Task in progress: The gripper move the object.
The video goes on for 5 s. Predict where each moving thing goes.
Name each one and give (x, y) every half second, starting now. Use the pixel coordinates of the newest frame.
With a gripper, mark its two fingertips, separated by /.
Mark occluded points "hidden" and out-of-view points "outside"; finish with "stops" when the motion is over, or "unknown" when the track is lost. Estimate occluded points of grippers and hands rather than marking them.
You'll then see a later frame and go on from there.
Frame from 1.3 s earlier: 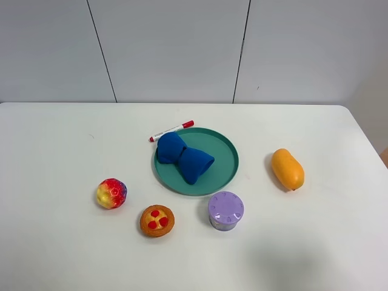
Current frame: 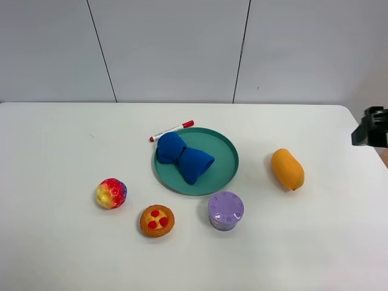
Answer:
orange mango: (287, 169) (287, 169) (287, 169) (288, 169) (285, 163) (206, 97) (142, 100) (122, 129) (121, 145) (118, 154) (116, 153)
black robot gripper: (358, 144)/(387, 142) (306, 152)/(353, 150) (283, 164)/(323, 163) (278, 172)/(311, 171) (276, 166)/(303, 164) (196, 100)/(225, 95) (132, 104)/(159, 95) (112, 135)/(136, 124) (112, 154)/(134, 141) (109, 163)/(133, 148) (91, 111)/(124, 94)

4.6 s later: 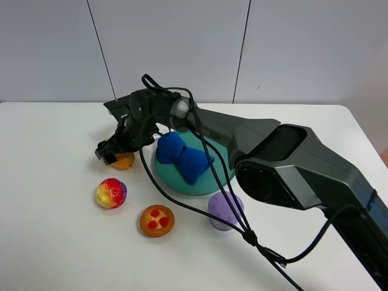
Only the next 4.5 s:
black robot gripper: (107, 164)/(134, 147) (88, 99)/(122, 82) outside outside outside outside outside outside outside outside

